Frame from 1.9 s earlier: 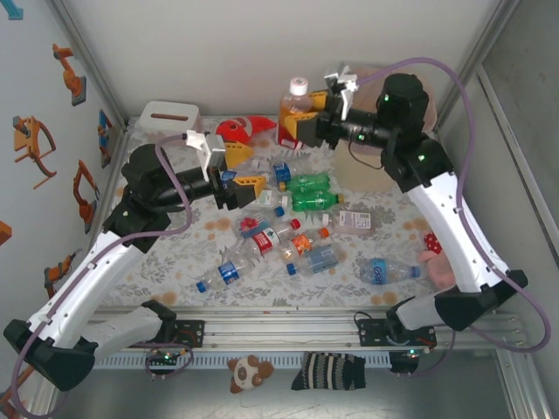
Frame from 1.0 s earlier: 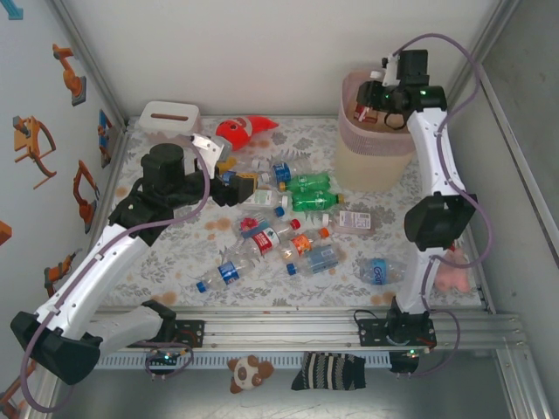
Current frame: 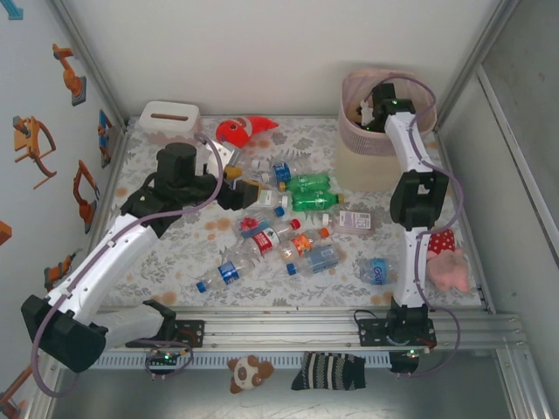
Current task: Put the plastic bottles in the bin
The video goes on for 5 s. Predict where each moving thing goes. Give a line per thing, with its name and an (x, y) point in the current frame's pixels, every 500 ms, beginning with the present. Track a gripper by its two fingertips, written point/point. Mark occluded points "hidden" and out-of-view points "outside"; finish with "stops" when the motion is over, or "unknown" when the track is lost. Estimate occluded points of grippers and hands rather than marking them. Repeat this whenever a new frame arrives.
clear Pepsi bottle with blue label: (226, 273) (226, 273) (226, 273) (226, 273) (226, 273) (226, 273) (226, 272) (233, 258) (257, 221) (281, 193) (284, 188)
robot's left gripper: (242, 172)/(260, 187) (245, 174)/(261, 189) (257, 194)/(270, 208) (249, 236)/(261, 254) (232, 257)/(242, 280) (231, 257)/(240, 277) (233, 263)/(239, 278) (238, 247)/(244, 262) (261, 210)/(270, 224) (282, 177)/(290, 190) (286, 169)/(290, 185)
robot's right gripper: (342, 145)/(362, 148) (348, 124)/(371, 128) (358, 101)/(384, 104) (360, 100)/(387, 104) (356, 106)/(382, 110) (356, 107)/(381, 110) (355, 109)/(381, 112) (356, 112)/(381, 115) (332, 133)/(353, 131) (305, 174)/(320, 161) (306, 187)/(316, 164)

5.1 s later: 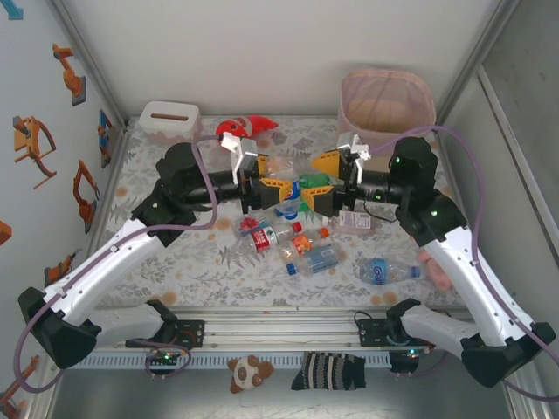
clear Pepsi bottle with blue label: (284, 188) (284, 186) (283, 183) (287, 166) (351, 106) (401, 90) hidden hidden hidden hidden hidden
robot's left gripper: (286, 170)/(290, 186) (289, 172)/(290, 190) (287, 170)/(288, 190) (270, 154)/(278, 186) (251, 145)/(272, 167) (249, 150)/(272, 167) (249, 151)/(272, 168) (249, 152)/(272, 167) (250, 156)/(272, 171) (246, 156)/(268, 164) (213, 166)/(234, 153)
robot's right gripper: (303, 193)/(311, 167) (282, 210)/(284, 185) (279, 205)/(279, 187) (283, 183)/(288, 168) (338, 115)/(352, 112) (391, 97)/(406, 99) (385, 120)/(399, 121) (377, 141)/(396, 143) (379, 135)/(402, 136) (385, 118)/(409, 121) (389, 116)/(415, 119)

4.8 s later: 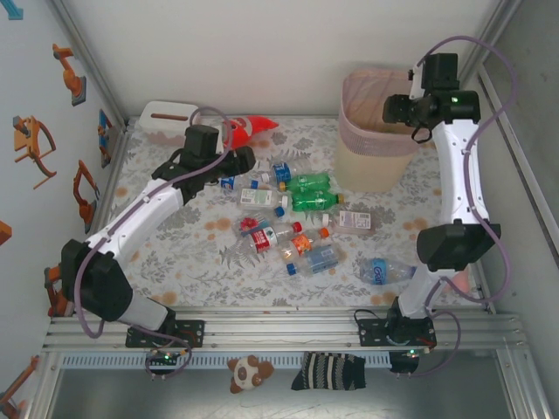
clear Pepsi bottle with blue label: (232, 180) (232, 180) (232, 180) (232, 180) (226, 175) (220, 170) (221, 152) (245, 138) (262, 149) (266, 153) (268, 154)
robot's left gripper: (227, 161)/(250, 157) (205, 181)/(219, 162) (212, 189)/(221, 169) (217, 189)/(225, 170) (215, 192)/(221, 176) (208, 191)/(213, 175) (199, 151)/(208, 136) (233, 119)/(244, 115) (255, 121)/(259, 134) (269, 137)/(270, 154) (269, 136)/(271, 154)
robot's right gripper: (390, 113)/(416, 115) (388, 123)/(413, 126) (388, 123)/(414, 126) (387, 124)/(413, 127) (387, 125)/(413, 128) (387, 123)/(413, 125) (370, 121)/(393, 123) (321, 129)/(336, 120) (284, 155)/(293, 134) (261, 173)/(267, 150) (261, 175)/(266, 158)

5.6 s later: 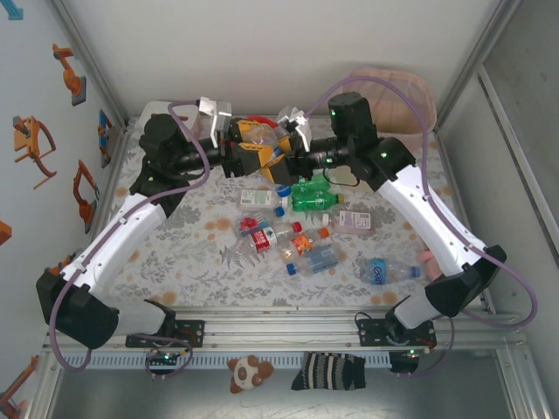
clear Pepsi bottle with blue label: (270, 155) (277, 148) (352, 86) (359, 94) (365, 101) (369, 106) hidden hidden hidden (372, 123) hidden
robot's left gripper: (268, 133)/(271, 152) (247, 122)/(258, 144) (238, 122)/(252, 142) (238, 123)/(252, 142) (239, 124)/(252, 141) (239, 126)/(253, 143) (239, 127)/(253, 142) (241, 129)/(254, 143) (239, 136)/(254, 147) (236, 161)/(253, 167) (213, 183)/(235, 188)
robot's right gripper: (262, 171)/(267, 157) (269, 159)/(276, 147) (339, 86)/(353, 87) (380, 68)/(387, 81) (380, 87)/(381, 103) (371, 107)/(370, 124) (371, 106)/(369, 129) (380, 88)/(377, 114) (381, 82)/(384, 109) (378, 75)/(393, 94) (352, 84)/(370, 95)

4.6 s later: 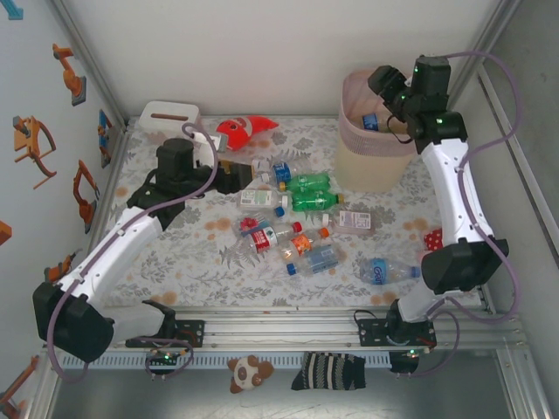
blue-capped bottle with red flower label: (258, 223) (258, 223) (258, 223) (258, 223) (258, 223) (258, 223) (258, 223) (257, 222) (260, 209) (265, 184) (271, 171)
robot's left gripper: (235, 164)/(252, 170) (209, 180)/(232, 184) (219, 187)/(241, 193) (228, 212)/(246, 223) (229, 215)/(244, 230) (235, 216)/(249, 231) (238, 222)/(251, 236) (241, 227)/(251, 238) (241, 223)/(250, 233) (249, 196)/(258, 207) (267, 168)/(272, 181)
robot's right gripper: (375, 77)/(390, 94) (350, 84)/(369, 94) (334, 106)/(353, 111) (327, 130)/(347, 133) (330, 137)/(351, 139) (331, 130)/(351, 133) (331, 133)/(351, 136) (330, 134)/(350, 137) (332, 134)/(352, 136) (335, 129)/(355, 129) (325, 135)/(340, 121)

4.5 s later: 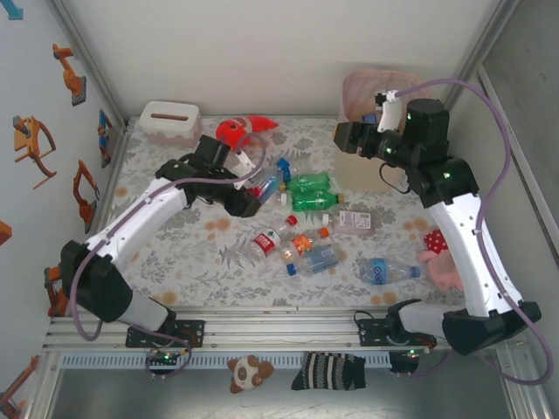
blue-capped bottle with red flower label: (265, 184) (271, 171) (276, 157) (282, 146) (288, 142) (298, 136) (330, 118) (363, 100) hidden hidden hidden
robot's left gripper: (249, 197)/(258, 207) (266, 169)/(272, 182) (276, 162)/(274, 179) (284, 168)/(279, 185) (284, 166)/(279, 188) (256, 150)/(266, 178) (248, 154)/(263, 177) (249, 157)/(265, 178) (249, 159)/(265, 179) (250, 166)/(265, 185) (247, 178)/(264, 196)
robot's right gripper: (335, 129)/(355, 129) (325, 134)/(340, 121) (301, 152)/(305, 124) (283, 153)/(282, 128) (282, 152)/(282, 132) (294, 121)/(303, 105) (349, 71)/(367, 69) (358, 92)/(375, 93) (348, 127)/(363, 128) (345, 138)/(363, 141) (352, 116)/(373, 119)

